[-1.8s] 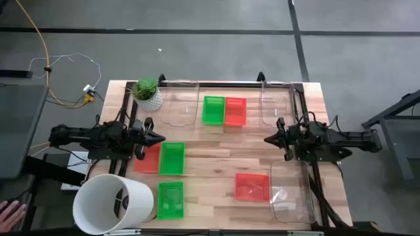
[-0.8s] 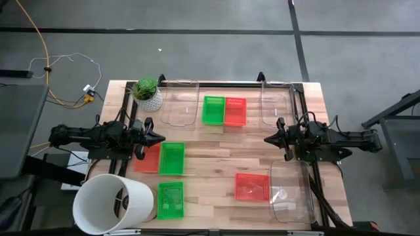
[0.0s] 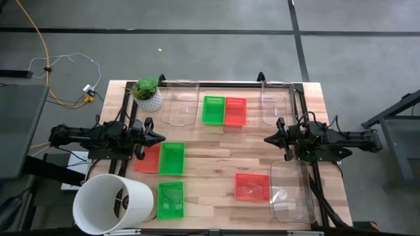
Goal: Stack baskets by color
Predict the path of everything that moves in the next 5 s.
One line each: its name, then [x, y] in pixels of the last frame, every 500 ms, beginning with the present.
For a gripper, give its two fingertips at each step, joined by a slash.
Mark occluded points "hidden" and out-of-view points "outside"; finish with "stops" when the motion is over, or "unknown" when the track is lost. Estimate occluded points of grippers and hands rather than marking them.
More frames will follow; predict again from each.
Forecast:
red plastic basket: [252, 187] [252, 187] [252, 187] [252, 187] [252, 187] [252, 187] [252, 187] [252, 187] [252, 187] [250, 187] [238, 166]
robot's right gripper: [264, 140]/[264, 140] [264, 140]/[264, 140] [264, 140]/[264, 140] [280, 125]/[280, 125] [277, 106]/[277, 106] [254, 148]/[255, 142] [256, 176]/[256, 166] [257, 183]/[256, 173] [254, 180]/[254, 171] [250, 178]/[250, 177] [236, 162]/[236, 162]

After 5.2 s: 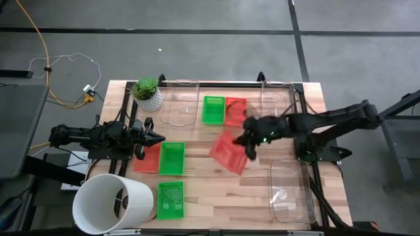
red plastic basket: [230, 152] [228, 113] [237, 109] [235, 109] stops
robot's right gripper: [233, 141]/[233, 141] [237, 112]/[237, 112] [247, 112]/[247, 112] [242, 110]/[242, 110] [245, 109]/[245, 109] [243, 110]/[243, 110] [243, 108]/[243, 108] [242, 109]/[243, 109] [242, 106]/[248, 106] [251, 118]/[256, 115] [246, 139]/[247, 134]

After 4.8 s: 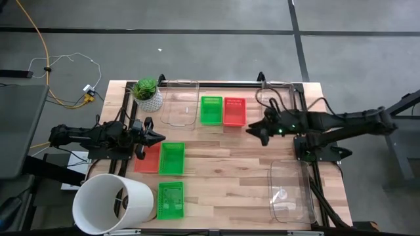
robot's left gripper: [165, 139]/[165, 139] [166, 136]/[166, 136] [165, 133]/[165, 133] [171, 121]/[171, 121] [172, 124]/[172, 124] [149, 132]/[150, 134] [139, 142]/[147, 145] [132, 152]/[142, 153] [131, 156]/[140, 156] [135, 161]/[144, 162] [142, 162]/[151, 162]
robot's right gripper: [246, 130]/[248, 126] [246, 149]/[247, 145] [256, 137]/[256, 137] [263, 131]/[263, 130] [264, 133]/[264, 133] stops

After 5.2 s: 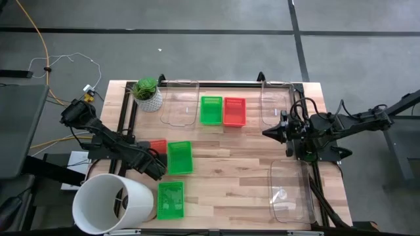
red plastic basket: [154, 157] [155, 155] [157, 148] [168, 127] [198, 120] [208, 127] [211, 127] [214, 124] [235, 108] [237, 108] [234, 109]
robot's left gripper: [144, 163]/[153, 162] [146, 163]/[149, 163] [142, 155]/[142, 155] [153, 131]/[153, 131] [190, 111]/[190, 111] [206, 126]/[206, 126] [202, 128]/[202, 128] [208, 121]/[208, 121] [227, 111]/[227, 111] [229, 111]/[229, 111] [224, 112]/[224, 112]
robot's right gripper: [263, 133]/[263, 133] [263, 133]/[263, 133] [263, 133]/[263, 133] [263, 132]/[263, 132] [258, 129]/[258, 129] [251, 130]/[251, 130] [249, 131]/[249, 131] [252, 128]/[252, 128] [261, 118]/[261, 118] [258, 122]/[258, 122] [257, 124]/[257, 124]

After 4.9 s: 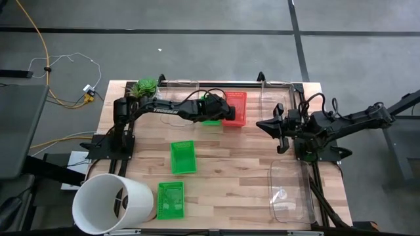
robot's left gripper: [224, 112]/[224, 112] [226, 111]/[226, 111] [224, 110]/[227, 111] [227, 100]/[232, 102] [207, 99]/[209, 105] [183, 118]/[183, 125] [182, 117]/[182, 123] [182, 116]/[182, 122] [190, 136]/[192, 141] [168, 151]/[174, 153] [170, 157]/[175, 160]

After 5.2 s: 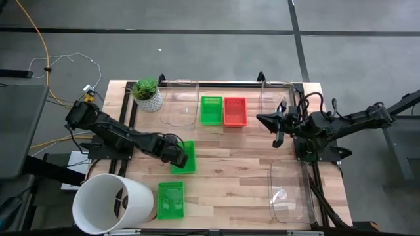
green plastic basket: [182, 157] [188, 157] [213, 115] [213, 110] [214, 106] [212, 107] [212, 107] [211, 108] stops
robot's left gripper: [173, 158]/[176, 159] [181, 150]/[181, 150] [204, 109]/[204, 109] [207, 95]/[207, 95] [206, 103]/[206, 103] [200, 105]/[200, 105] [203, 105]/[203, 105] [202, 104]/[203, 104] [201, 103]/[205, 103] [213, 89]/[218, 91] [202, 95]/[202, 100]

